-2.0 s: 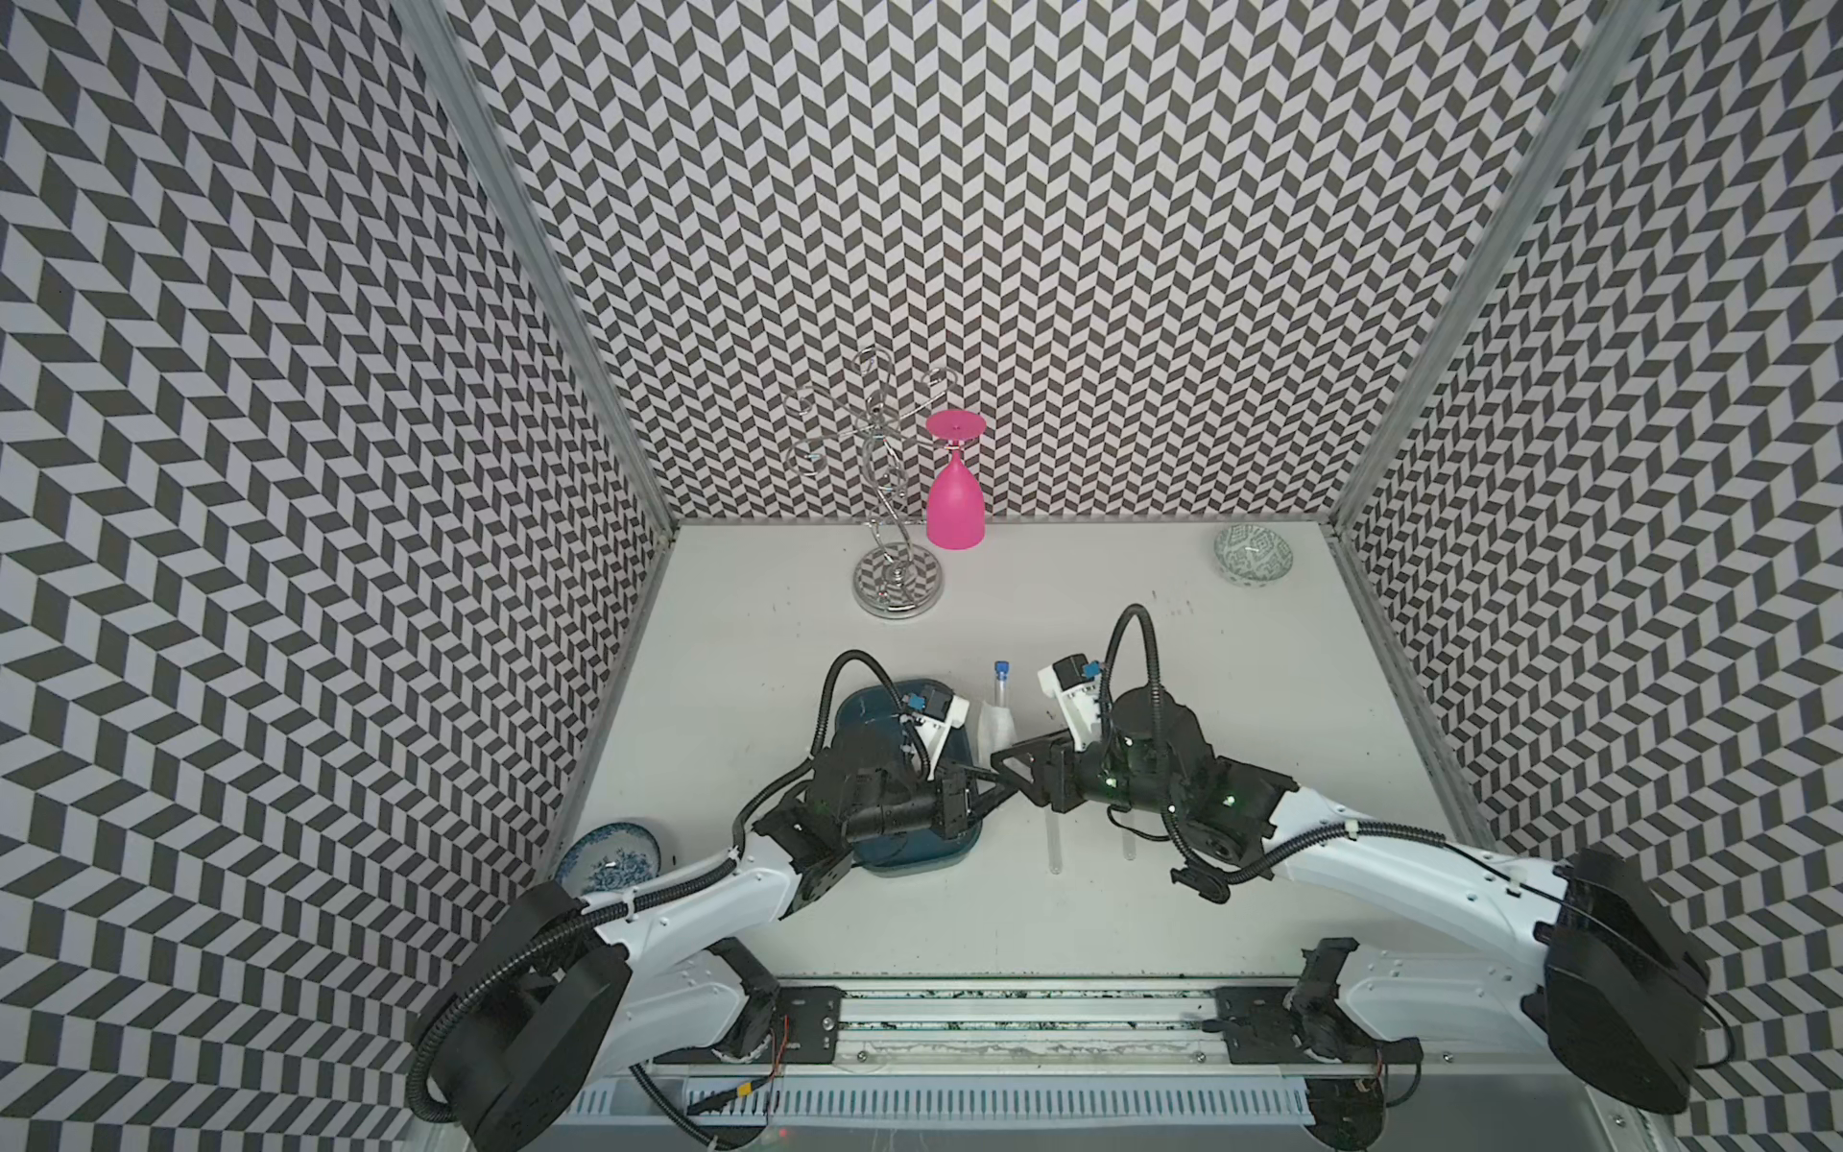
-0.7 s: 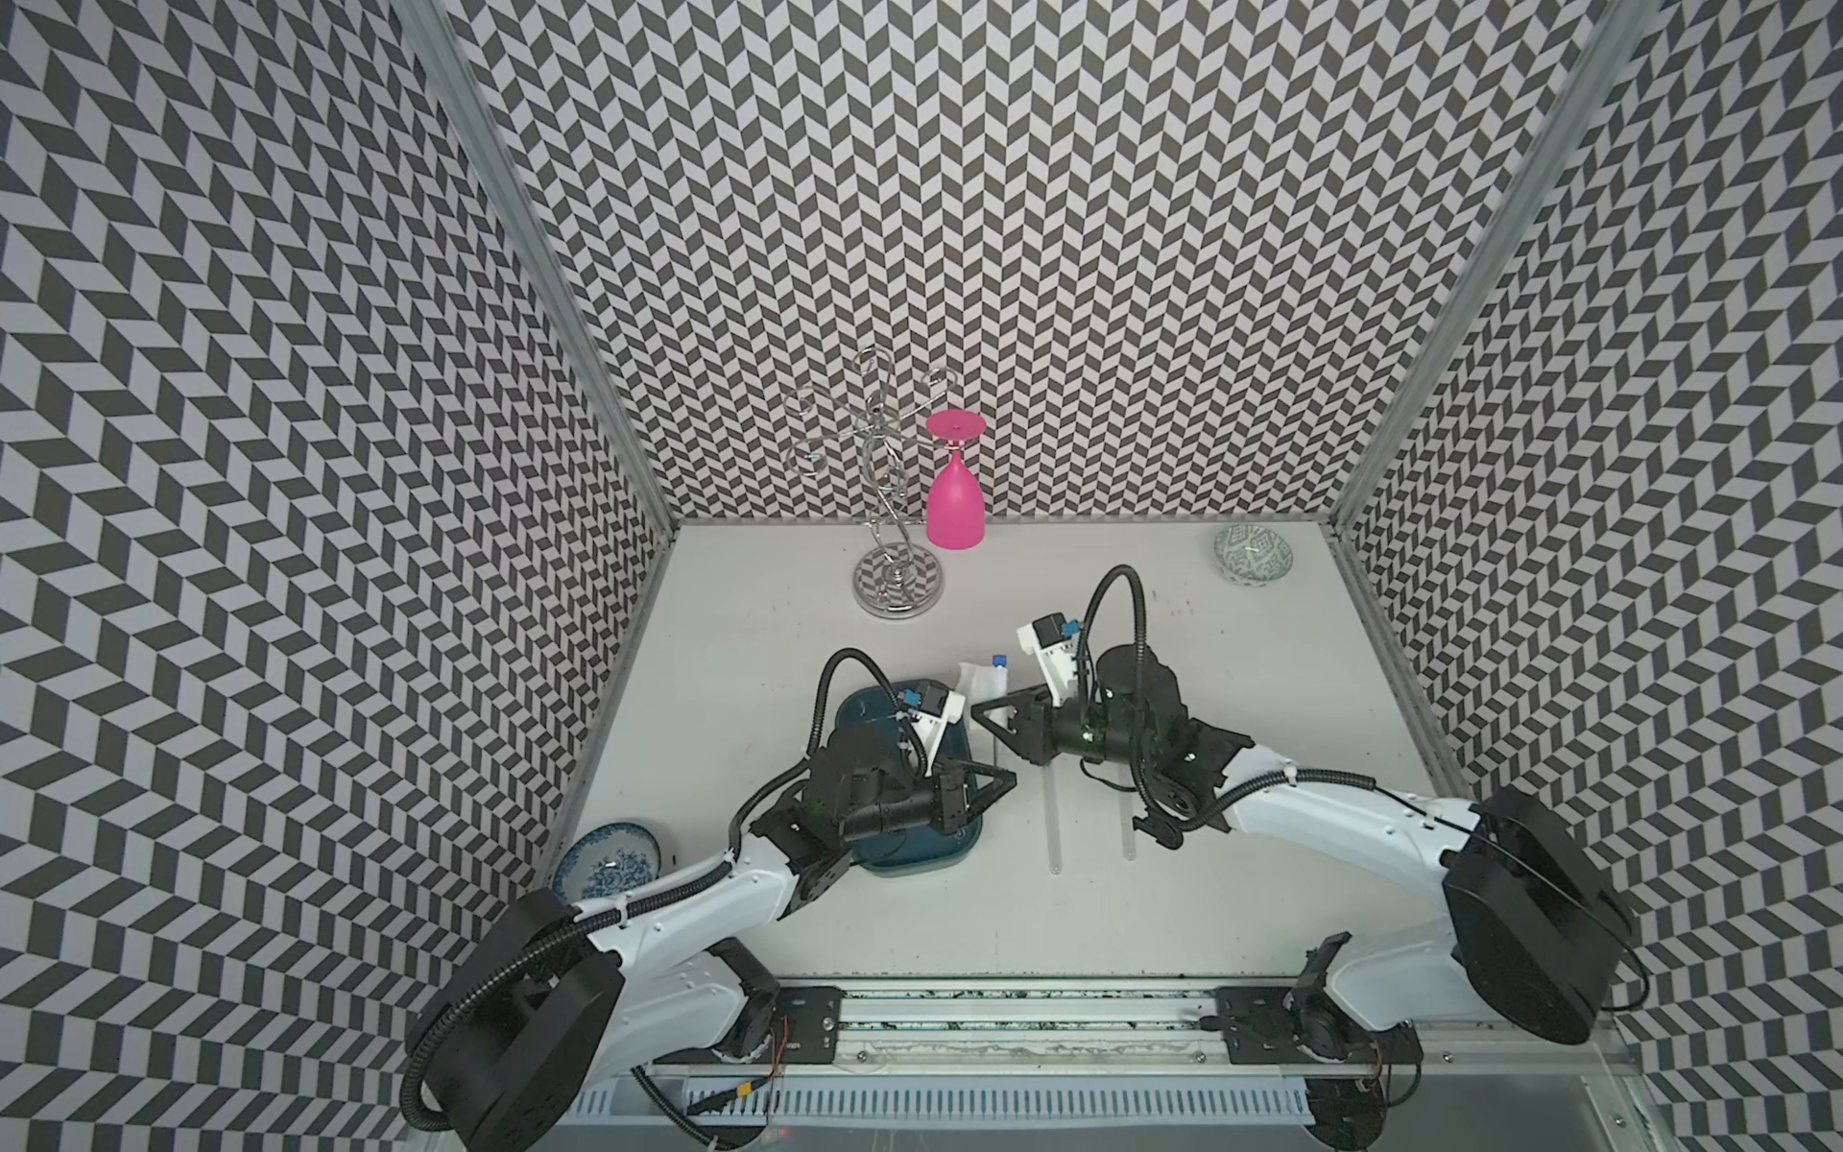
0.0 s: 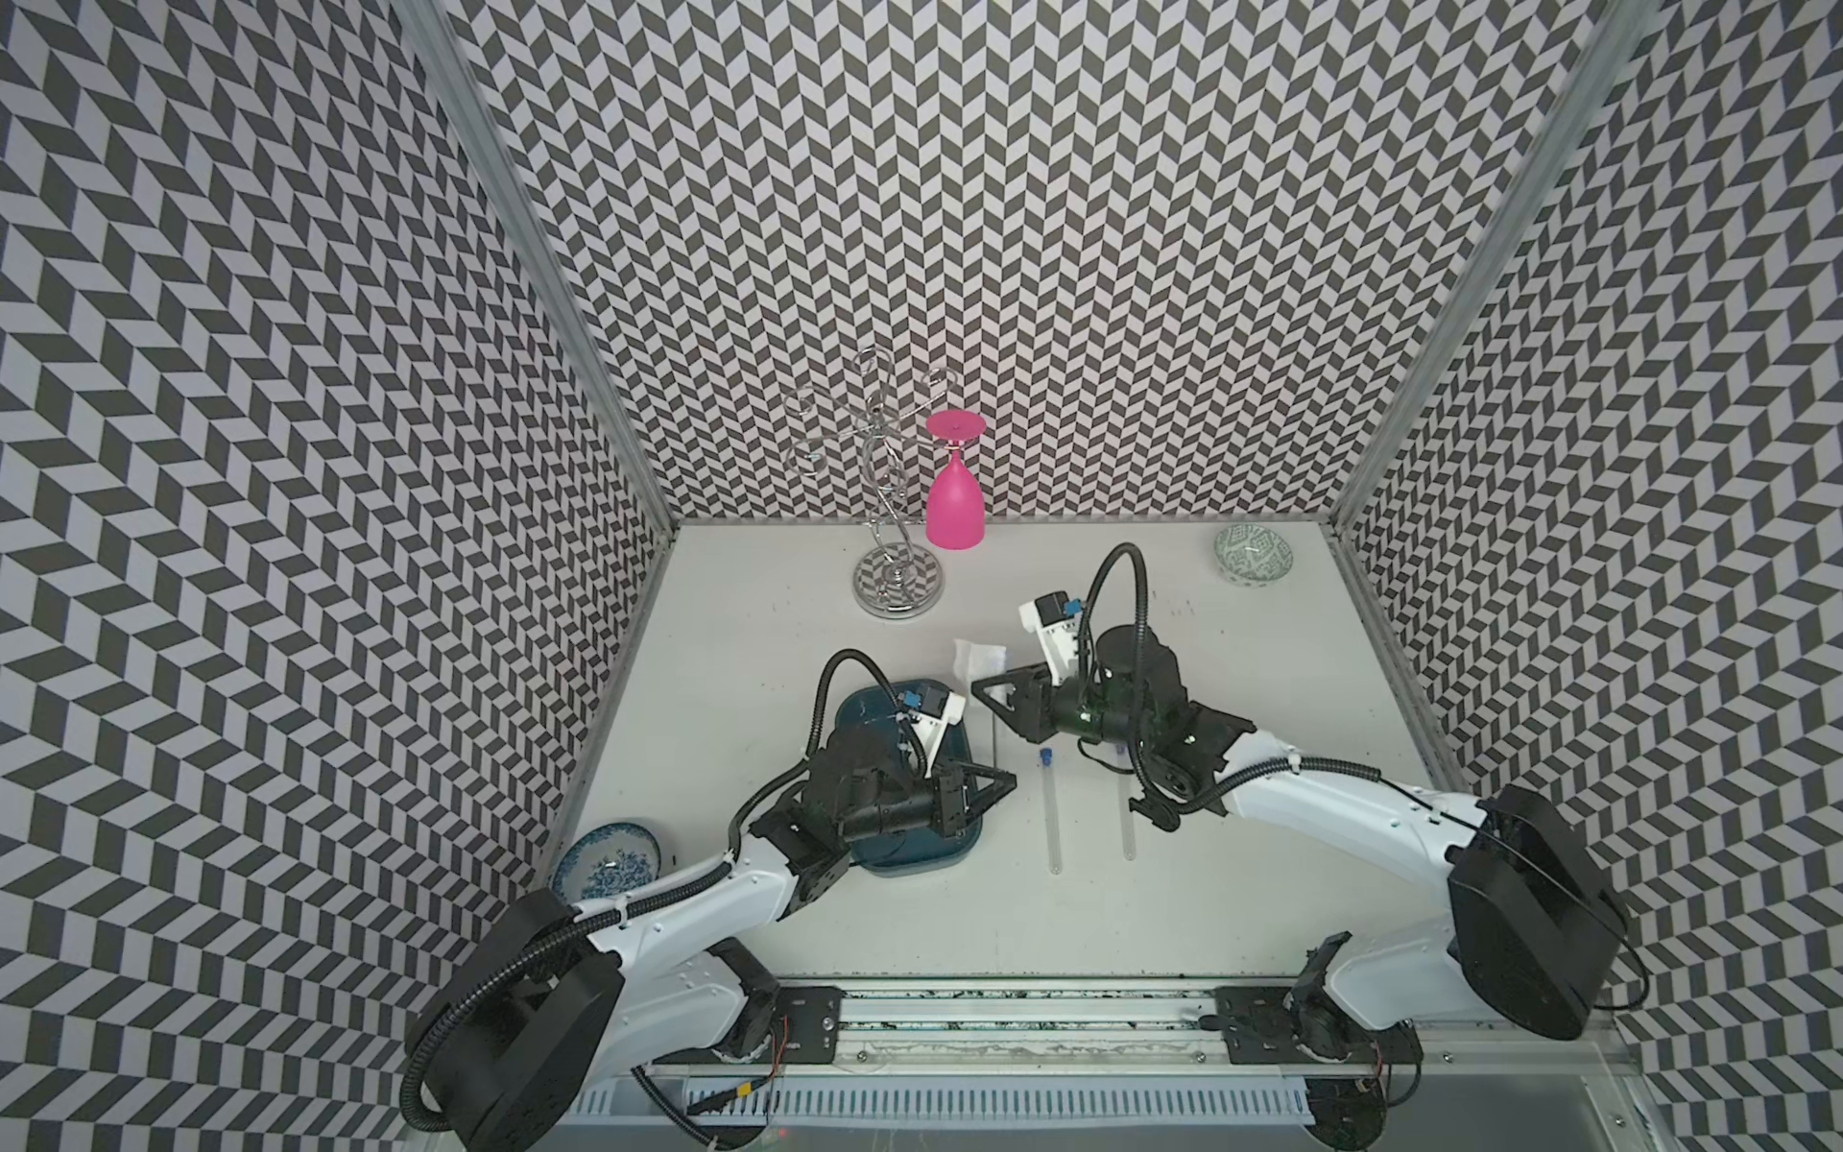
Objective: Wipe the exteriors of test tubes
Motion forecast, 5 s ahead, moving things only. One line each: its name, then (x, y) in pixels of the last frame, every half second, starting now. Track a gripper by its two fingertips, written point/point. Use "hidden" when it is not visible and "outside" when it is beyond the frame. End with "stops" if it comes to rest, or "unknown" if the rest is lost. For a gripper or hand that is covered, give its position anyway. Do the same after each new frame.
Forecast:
blue-capped test tube: (994, 723) (993, 723) (991, 723) (993, 726) (994, 726) (994, 728) (989, 726) (993, 731) (996, 761) stops
white wipe: (979, 665) (977, 675) (979, 679) (982, 717) (987, 725) (985, 723) (980, 713) (982, 717) (987, 752) stops
left gripper: (1017, 775)/(1017, 783) (1016, 777)/(1016, 786) (1014, 775)/(1014, 784) (1014, 777)/(1014, 786) (1014, 778)/(1014, 786) (1014, 778)/(1014, 786) (1011, 773)/(1011, 784) (989, 764)/(989, 781) (993, 701)/(993, 721) (1004, 702)/(1004, 712) (1003, 698)/(1003, 707)
right gripper: (971, 683)/(971, 691) (963, 696)/(963, 704) (960, 692)/(960, 701) (964, 736)/(964, 745) (967, 743)/(967, 751) (968, 740)/(968, 749) (968, 726)/(968, 735) (973, 728)/(973, 737) (979, 758)/(979, 767) (976, 766)/(976, 774) (970, 751)/(970, 759)

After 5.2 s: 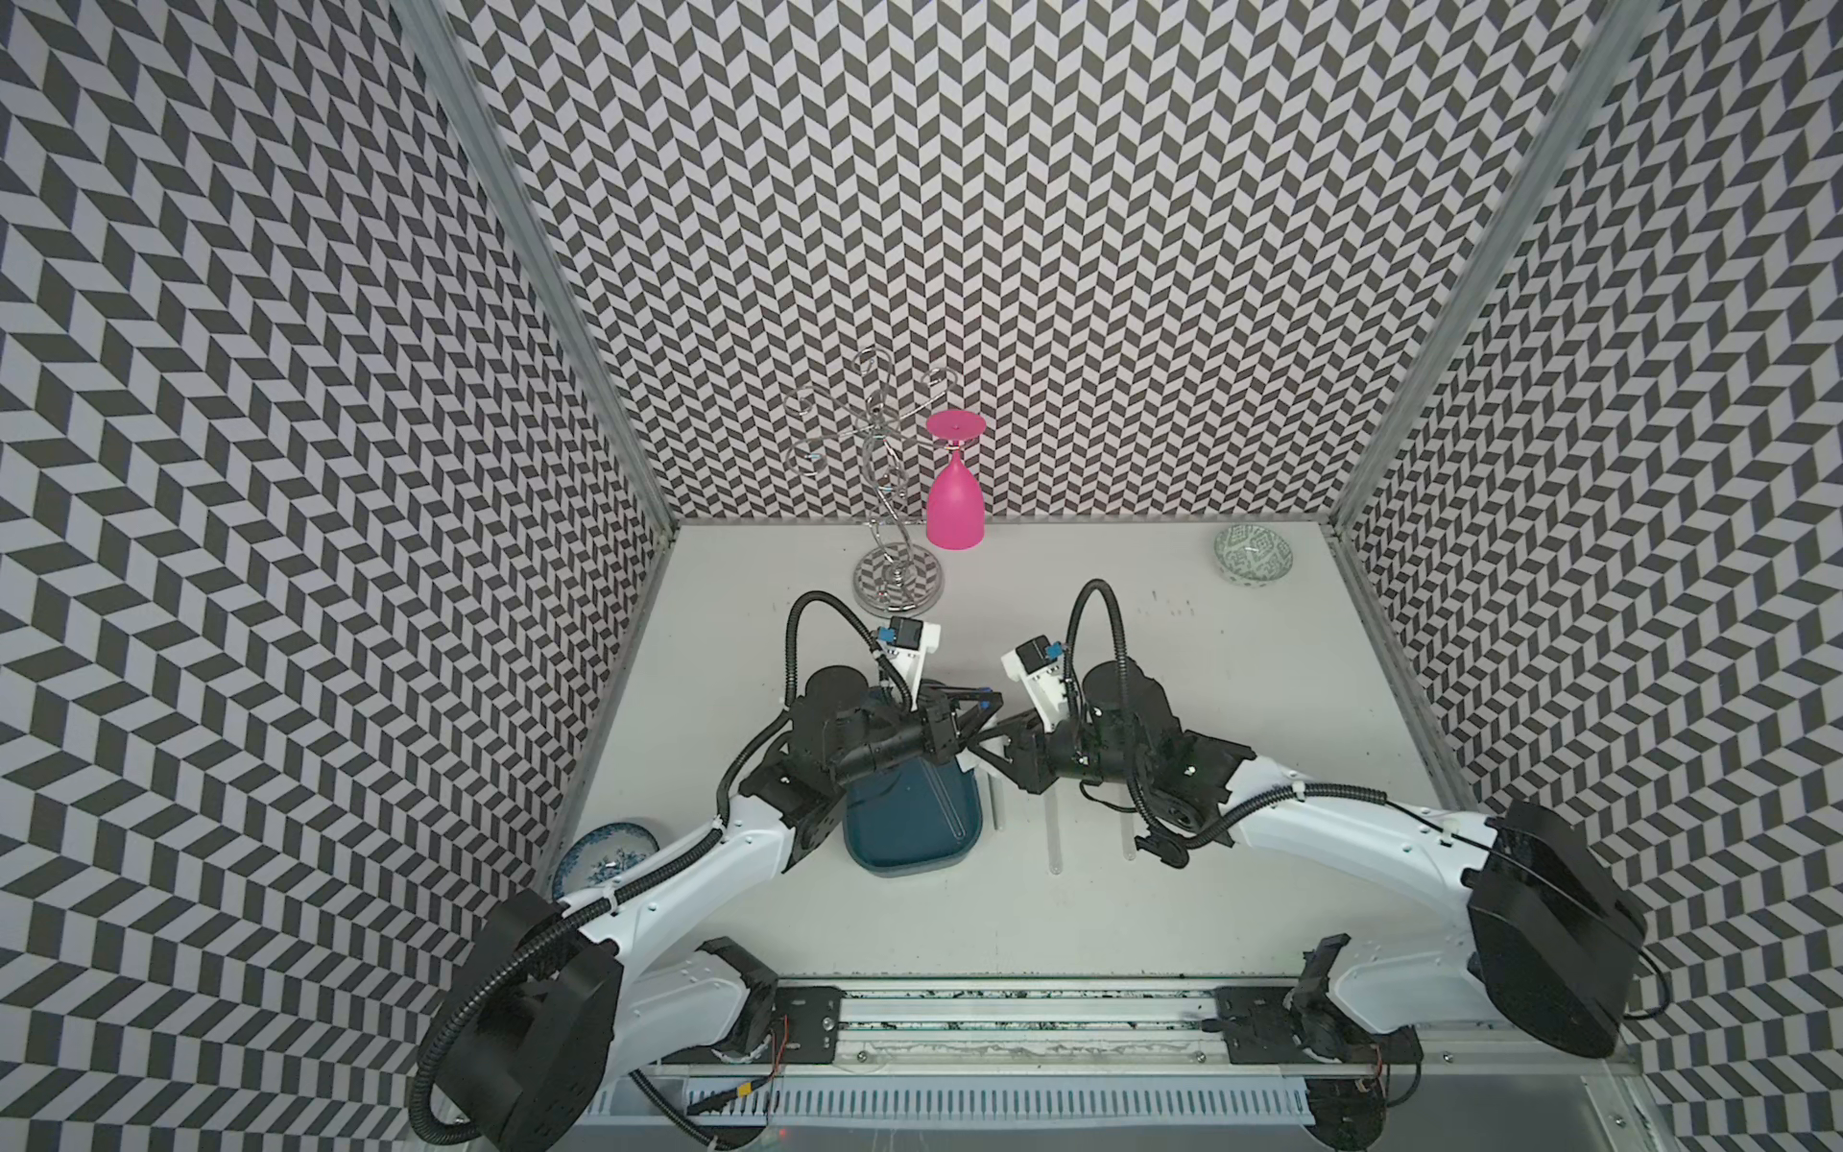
blue-capped test tube: (988, 757) (980, 760) (974, 753) (973, 752) (973, 753) (973, 761) (969, 753) (965, 757) (949, 757) (931, 762) (928, 779)
white wipe: (976, 743) (979, 784) (972, 751) (974, 763) (974, 766) (972, 774) (963, 763) (965, 769) (977, 816) (1013, 829) (1061, 812)
left gripper: (1002, 694)/(1002, 703) (995, 694)/(995, 703) (991, 689)/(991, 698) (991, 687)/(991, 695) (991, 688)/(991, 696) (992, 700)/(992, 708) (987, 691)/(987, 699) (987, 694)/(987, 703) (956, 681)/(956, 690) (924, 684)/(924, 693) (921, 717)/(921, 726)
right gripper: (965, 737)/(965, 746) (974, 790)/(974, 799) (960, 743)/(960, 752) (963, 762)/(963, 770) (964, 764)/(964, 773) (962, 775)/(962, 783) (952, 761)/(952, 770) (956, 771)/(956, 780) (972, 823)/(972, 832) (1009, 837)/(1009, 846) (1054, 818)/(1054, 826)

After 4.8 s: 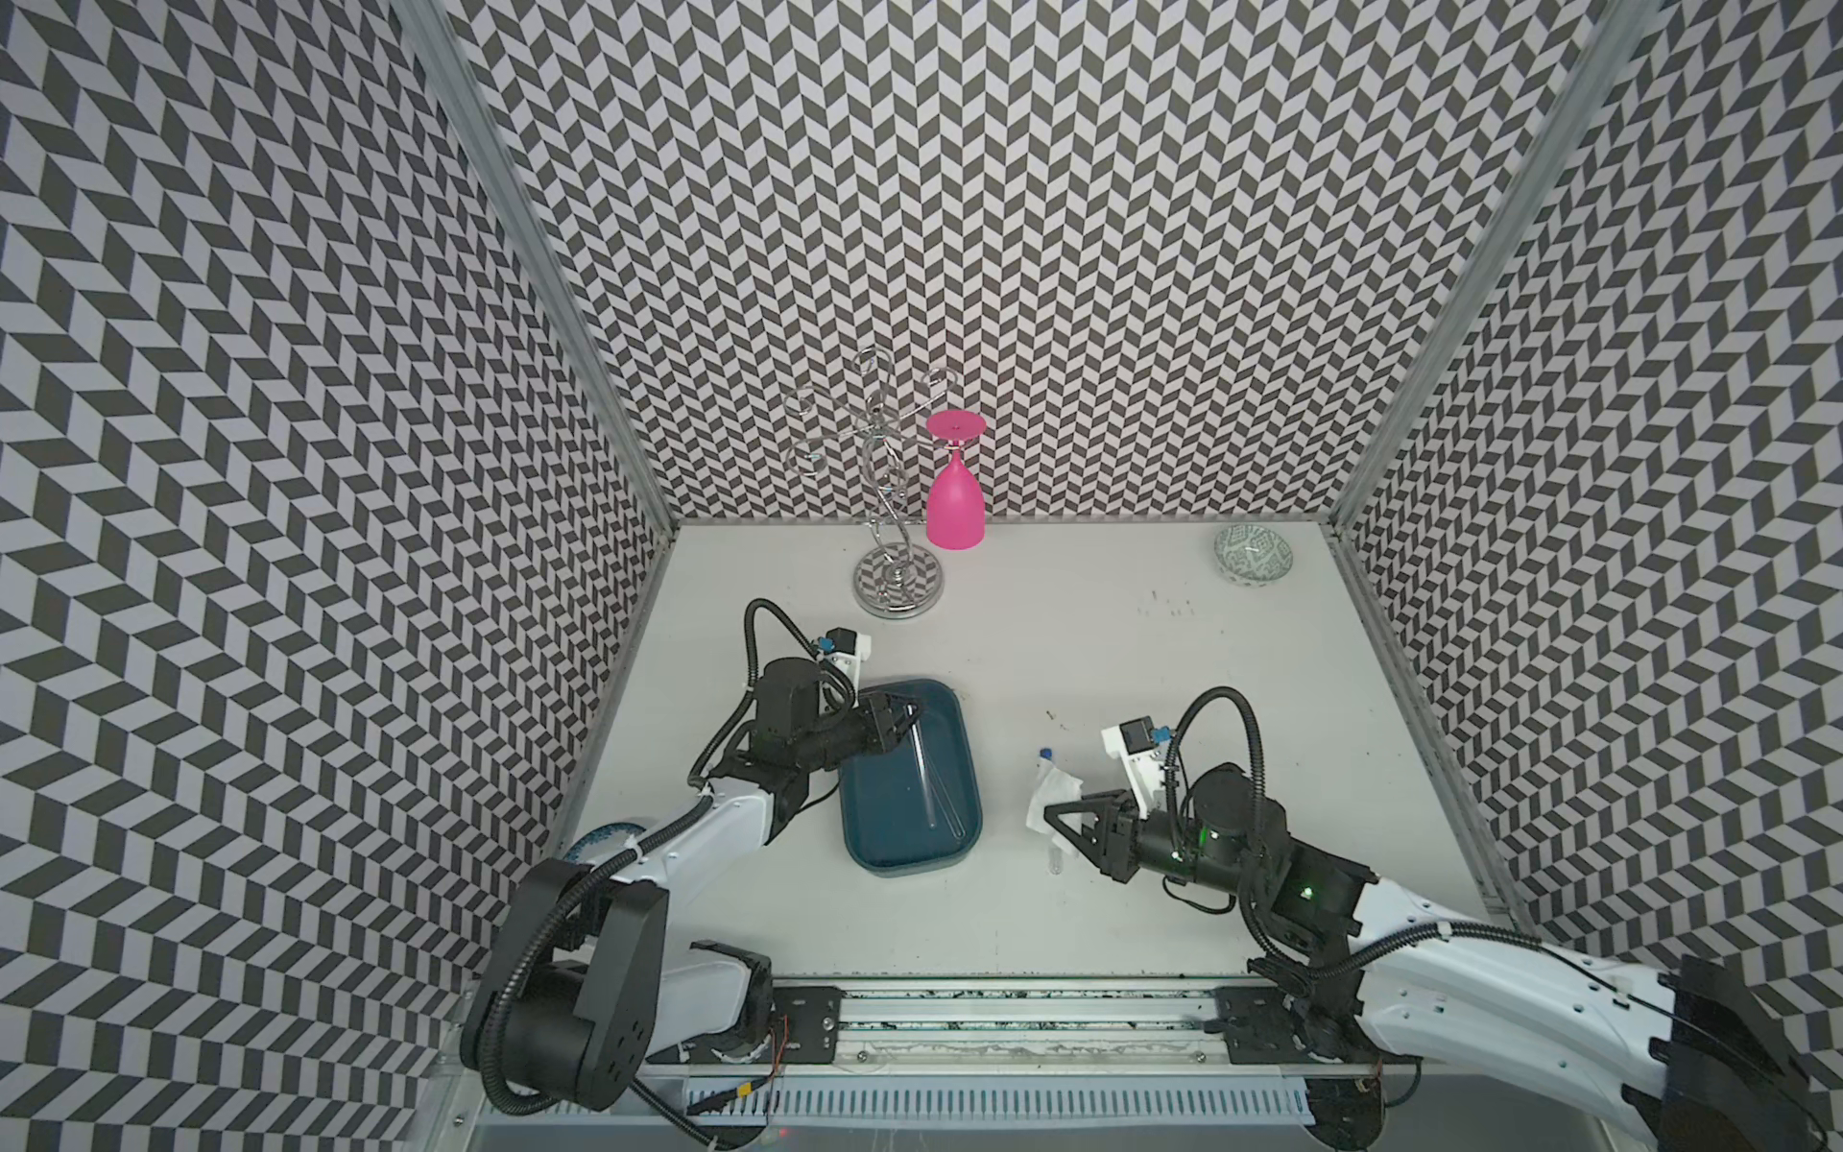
blue-capped test tube: (1051, 809) (1051, 809) (1051, 809) (1051, 809) (1051, 809) (1051, 809) (1048, 809) (1054, 807) (1049, 735) (1039, 700) (1038, 699)
white wipe: (1051, 801) (1073, 824) (1091, 836) stops
left gripper: (916, 706)/(916, 714) (925, 722)/(925, 733) (926, 704)/(926, 722) (921, 691)/(920, 708) (917, 705)/(914, 722) (911, 719)/(908, 736) (910, 725)/(907, 743) (913, 728)/(910, 746) (986, 762)/(986, 774) (1045, 756)/(1045, 768) (1056, 740)/(1056, 753)
right gripper: (1045, 809)/(1045, 818) (1062, 827)/(1062, 836) (1072, 840)/(1073, 850) (1073, 828)/(1076, 843) (1053, 779)/(1056, 796) (1032, 771)/(1043, 783) (1028, 777)/(1042, 783) (1031, 772)/(1042, 778) (1036, 694)/(1038, 702) (1030, 659)/(1030, 667) (1030, 657)/(1030, 666)

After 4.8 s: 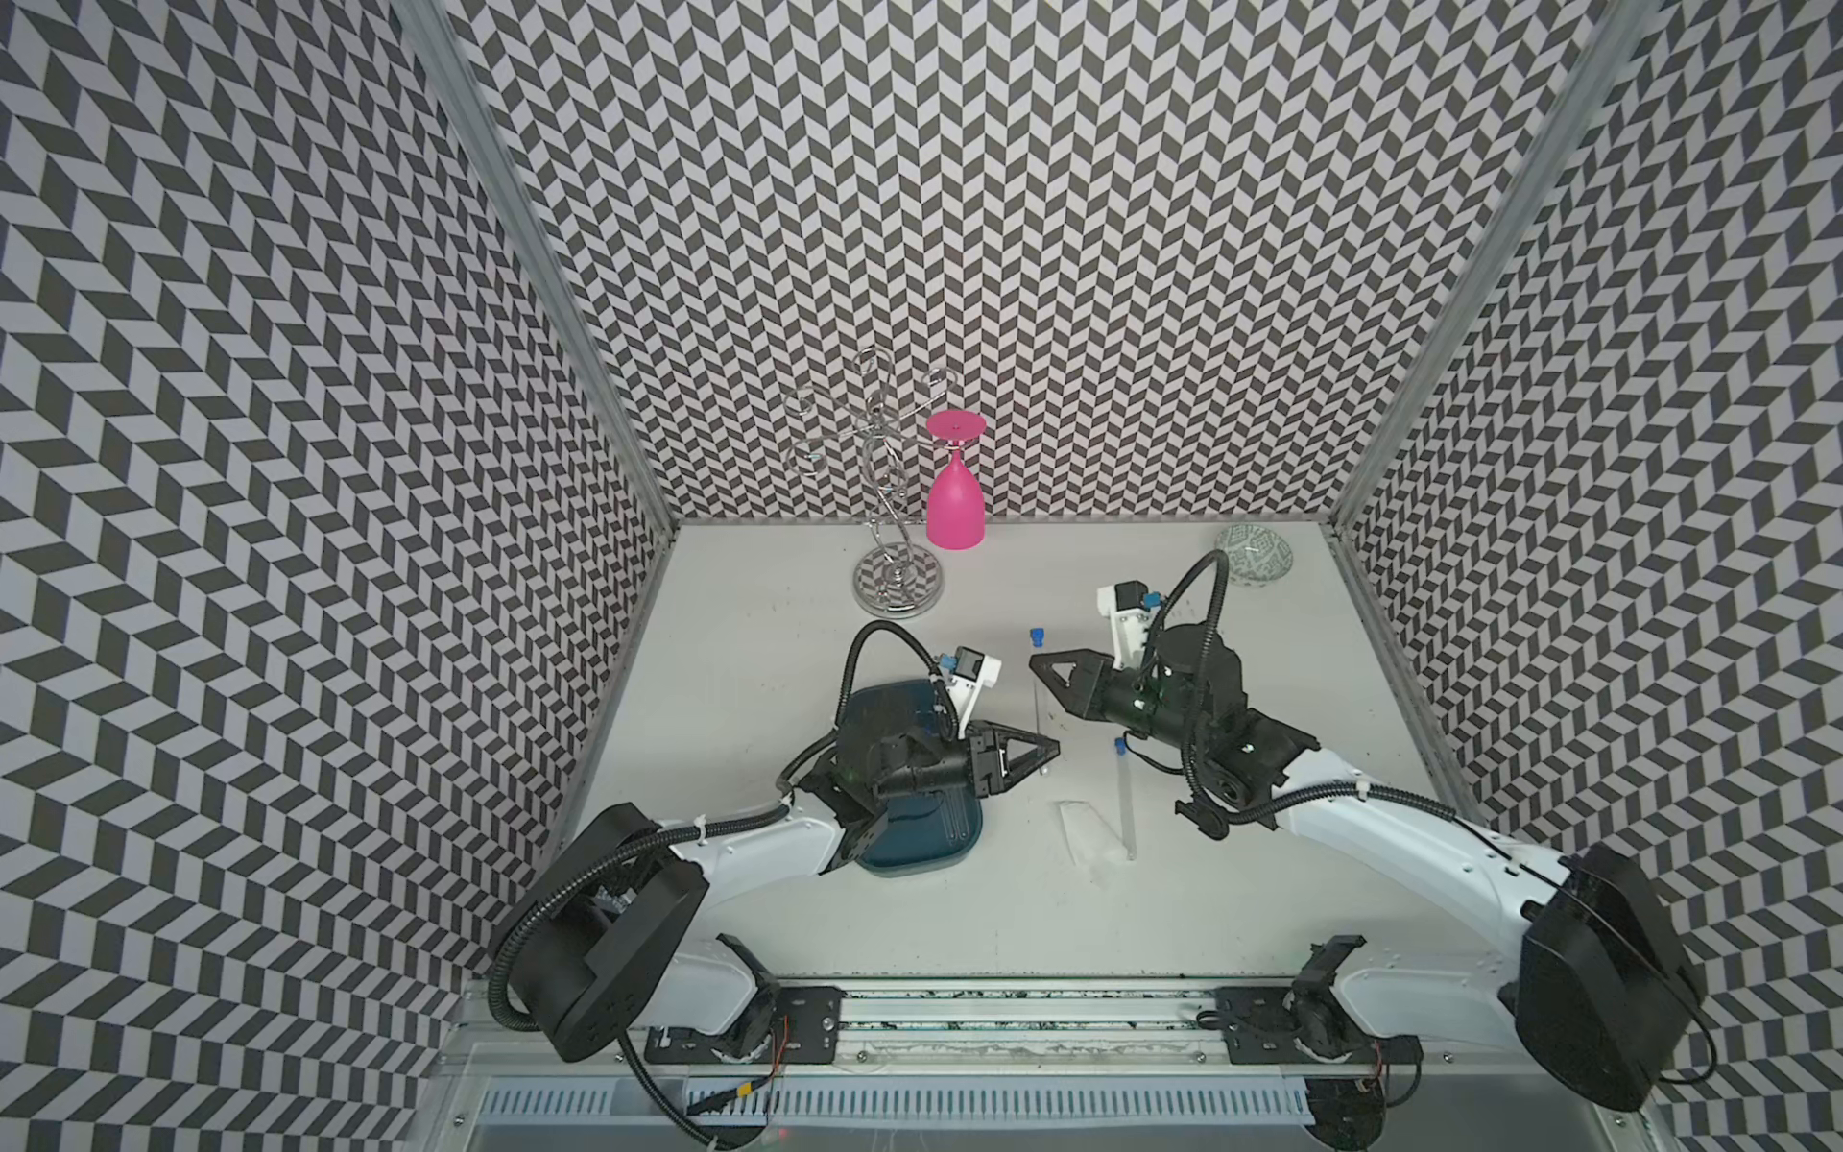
blue-capped test tube: (1037, 700) (1041, 697) (1015, 702) (999, 712) (994, 718) (994, 722) (1013, 727) (1040, 732) stops
white wipe: (1091, 838) (1091, 838) (1091, 838) (1091, 838) (1091, 838) (1080, 777) (1065, 736) (1042, 737) stops
left gripper: (1057, 740)/(1057, 755) (1054, 740)/(1054, 750) (1031, 742)/(1031, 751) (1014, 752)/(1014, 761) (1009, 759)/(1009, 767) (1008, 764)/(1008, 773) (1023, 770)/(1023, 779) (1048, 775)/(1048, 783) stops
right gripper: (1028, 657)/(1028, 665) (1033, 657)/(1035, 668) (1064, 705)/(1067, 717) (1060, 791)/(1065, 805) (1063, 817)/(1071, 828) (1083, 756)/(1086, 764) (1080, 708)/(1080, 718) (1048, 700)/(1048, 711) (1065, 700)/(1065, 709) (1050, 691)/(1050, 699) (1018, 695)/(1018, 706)

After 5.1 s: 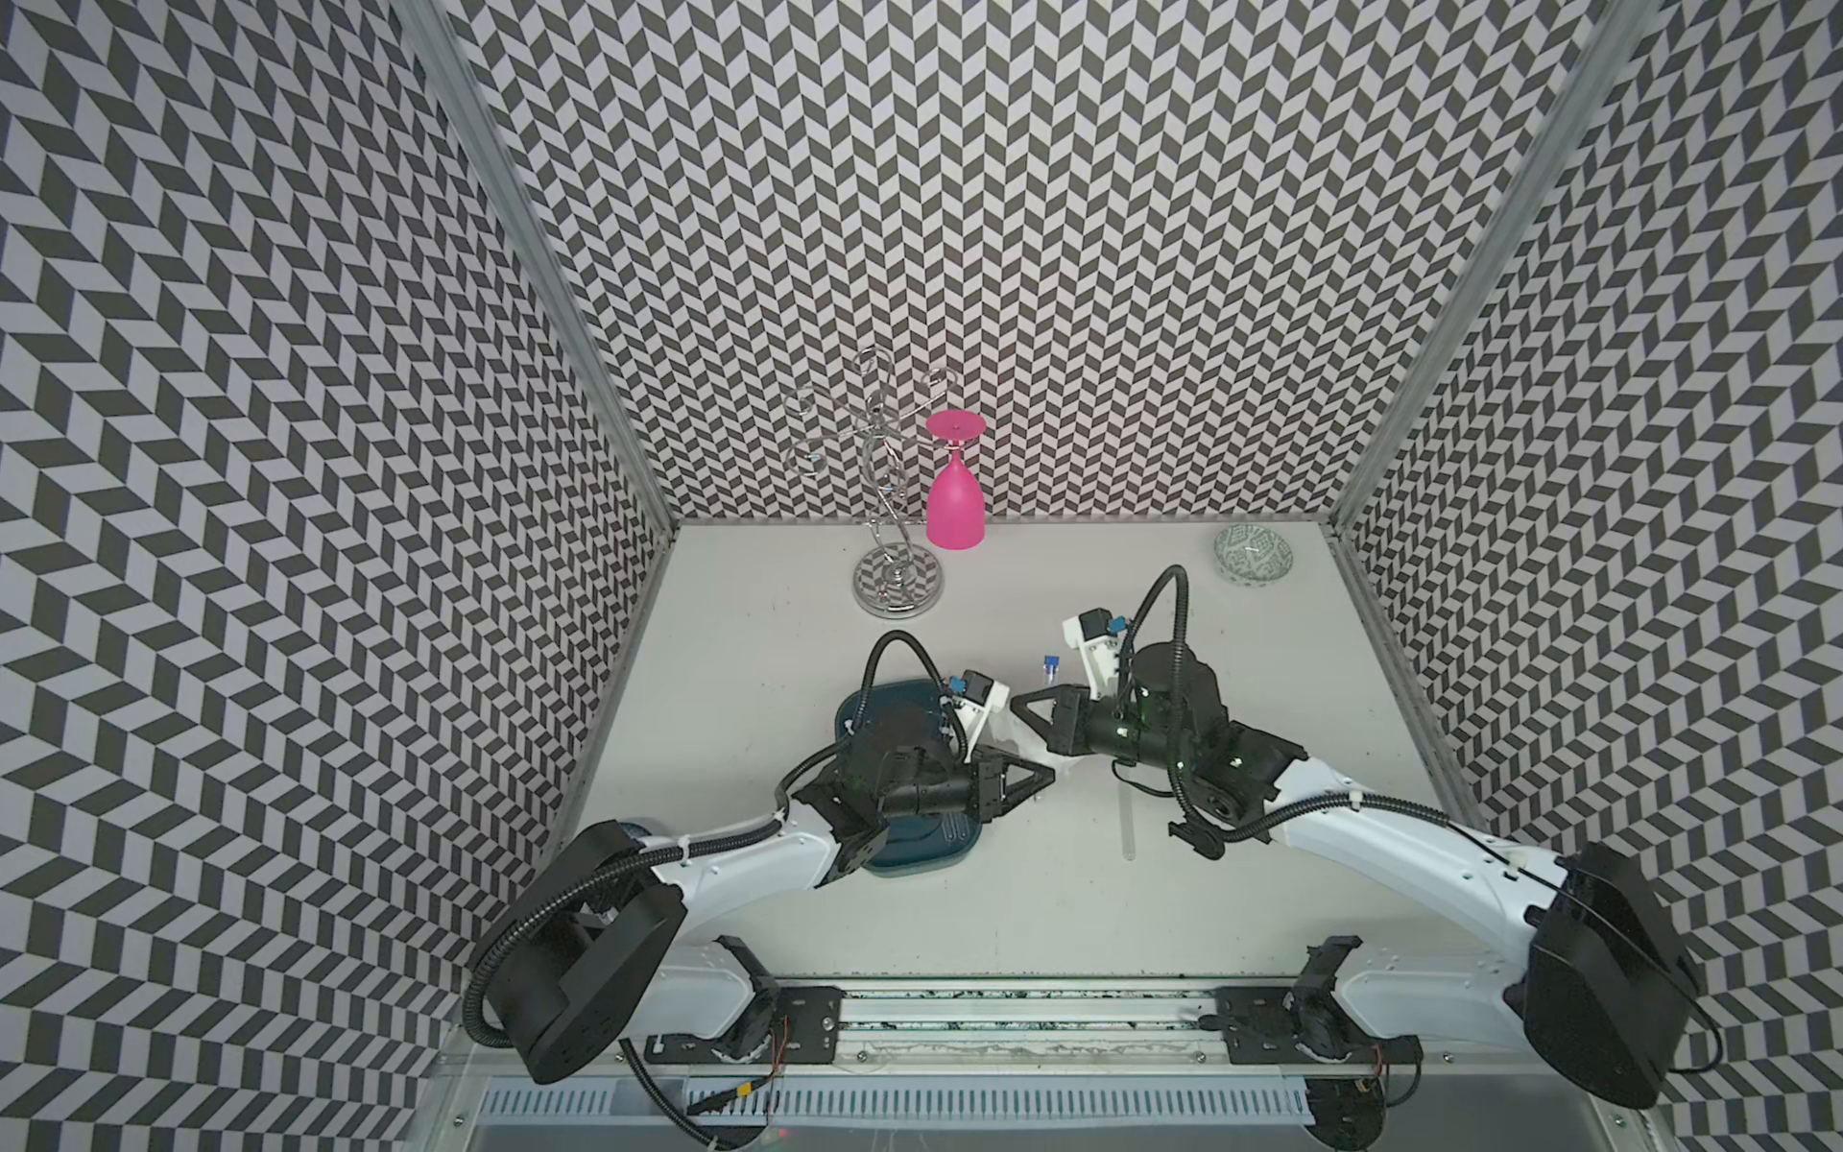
white wipe: (1040, 734) (1042, 736) (1041, 732) (1036, 723) (1034, 697) (1031, 688) (1028, 743) (1024, 731) (1021, 736) (1014, 698) (1014, 740)
right gripper: (1011, 697)/(1011, 708) (1011, 685)/(1011, 696) (1020, 688)/(1022, 699) (1032, 717)/(1032, 726) (1025, 688)/(1025, 697) (1019, 680)/(1019, 688) (1014, 743)/(1014, 752) (1012, 727)/(1012, 735) (1003, 735)/(1003, 744) (997, 692)/(997, 701) (996, 738)/(996, 747)

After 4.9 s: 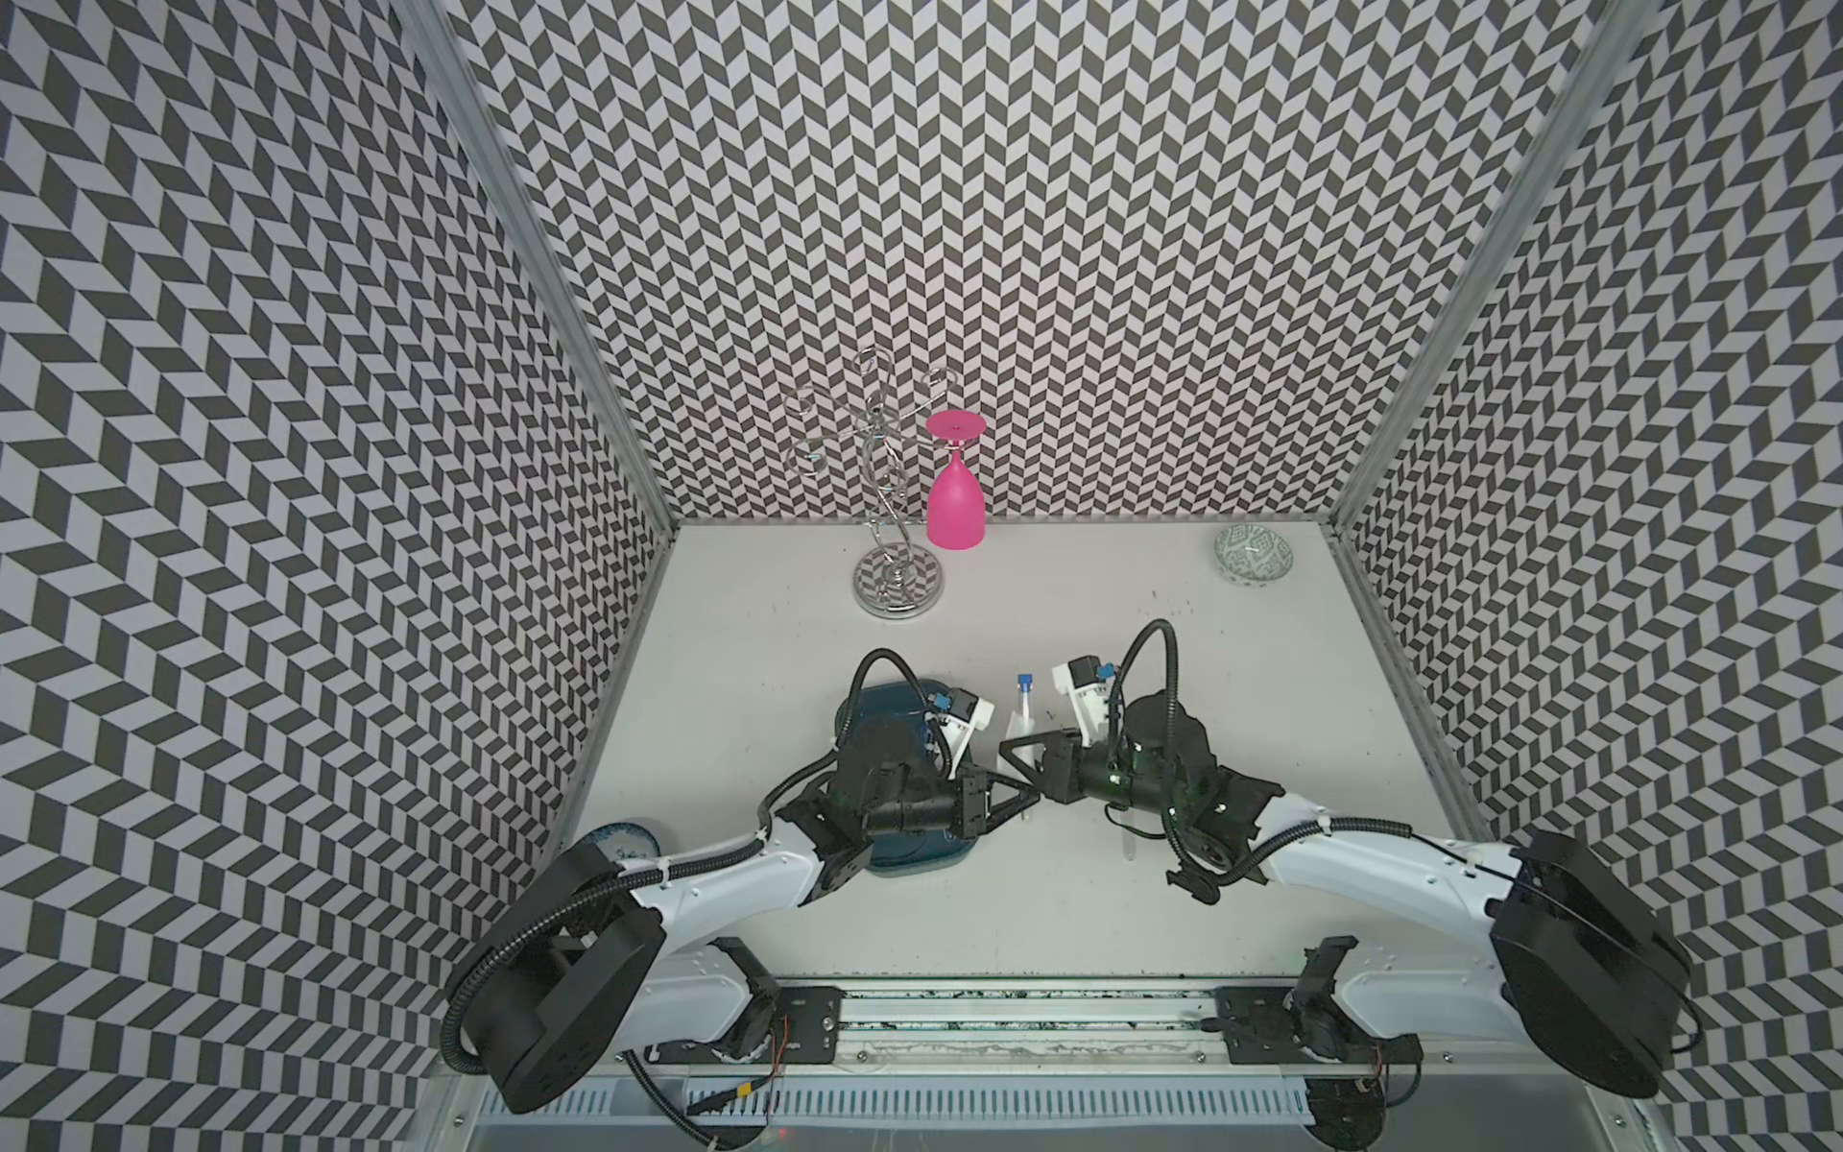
white wipe: (1017, 746) (1005, 717) (999, 694) (1008, 688) (1014, 741) (1018, 743) (1022, 746) (1016, 761) (1014, 763) (1003, 748) (999, 742)
left gripper: (1040, 786)/(1040, 795) (1028, 757)/(1028, 766) (1028, 755)/(1028, 763) (1034, 763)/(1034, 772) (1031, 771)/(1031, 780) (1018, 740)/(1016, 752) (1005, 708)/(1002, 723) (1025, 690)/(1025, 703) stops
right gripper: (999, 743)/(999, 752) (985, 720)/(985, 729) (982, 694)/(982, 703) (991, 688)/(991, 697) (997, 740)/(997, 749) (1001, 742)/(1001, 750) (1005, 743)/(1005, 752) (998, 759)/(998, 767) (995, 762)/(995, 771) (985, 741)/(985, 749) (981, 730)/(981, 739)

